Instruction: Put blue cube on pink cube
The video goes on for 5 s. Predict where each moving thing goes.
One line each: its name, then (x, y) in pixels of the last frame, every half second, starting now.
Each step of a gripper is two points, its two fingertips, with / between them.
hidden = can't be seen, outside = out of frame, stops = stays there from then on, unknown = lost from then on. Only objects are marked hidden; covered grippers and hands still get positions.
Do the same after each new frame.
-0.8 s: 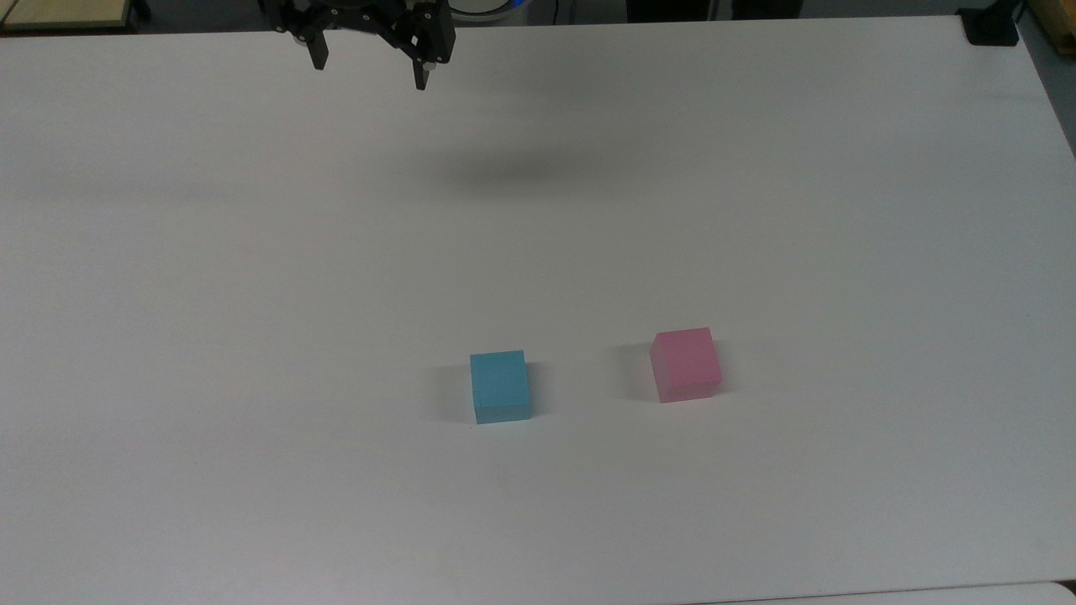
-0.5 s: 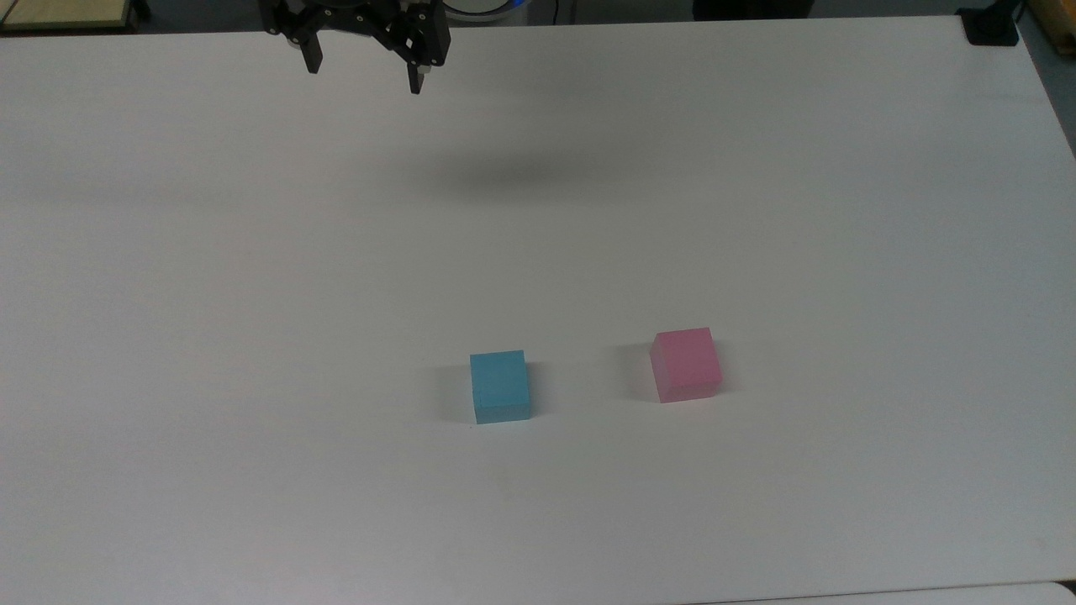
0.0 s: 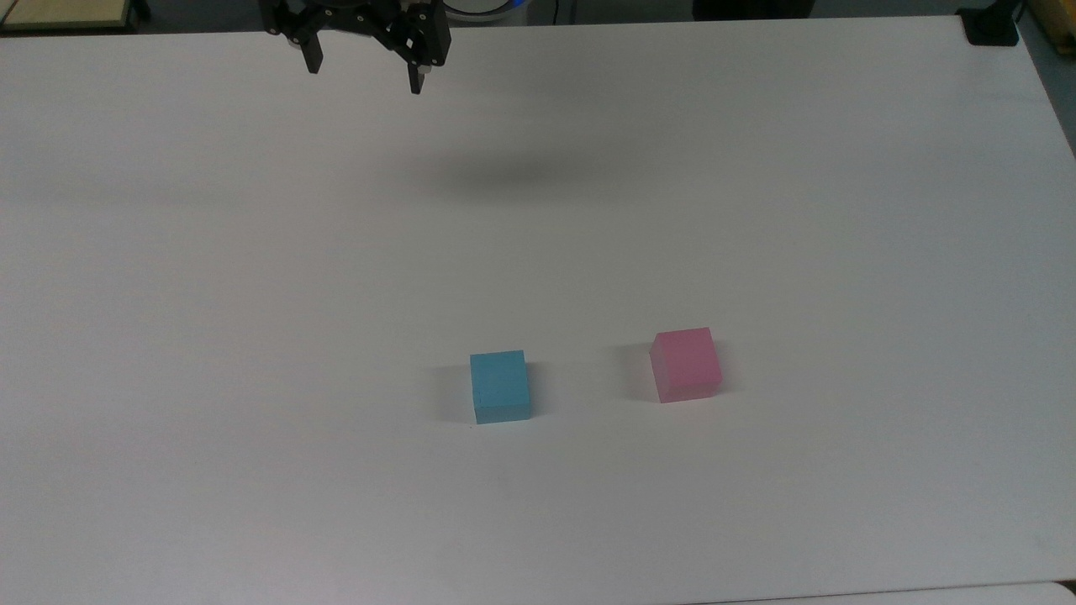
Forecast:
blue cube: (501, 387) (501, 387) (501, 387) (501, 387) (501, 387) (501, 387) (501, 387) (502, 387) (503, 383) (469, 322) (532, 300)
gripper: (323, 64)/(415, 83) (323, 64)/(415, 83) (324, 81)/(415, 100) (368, 266)/(456, 278) (418, 315)/(505, 325) (443, 352)/(525, 361) (455, 386)/(532, 391) (472, 390)/(529, 393) (479, 388)/(528, 391) (443, 330)/(502, 335) (466, 304)/(527, 306)

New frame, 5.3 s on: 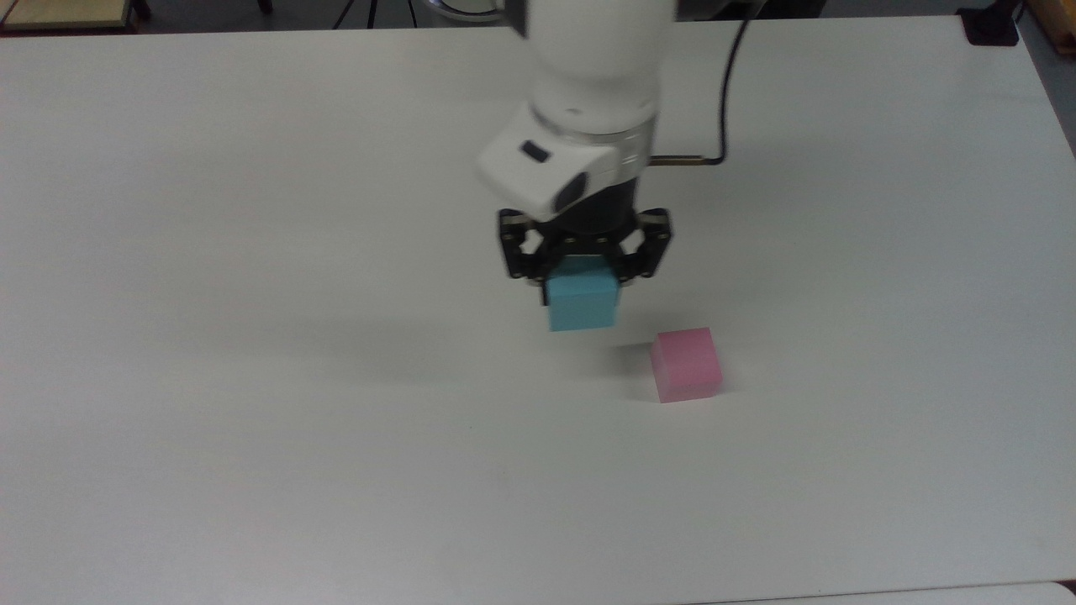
blue cube: (582, 291) (684, 292) (696, 316) (689, 338) stops
gripper: (552, 296)/(612, 296) (653, 295)/(711, 295) (664, 323)/(718, 324) (662, 345)/(714, 346) (657, 349)/(710, 351) (650, 343)/(729, 346) (656, 334)/(740, 340) (604, 197)/(706, 206) (478, 20)/(579, 31) (351, 19)/(445, 27) (326, 31)/(419, 41)

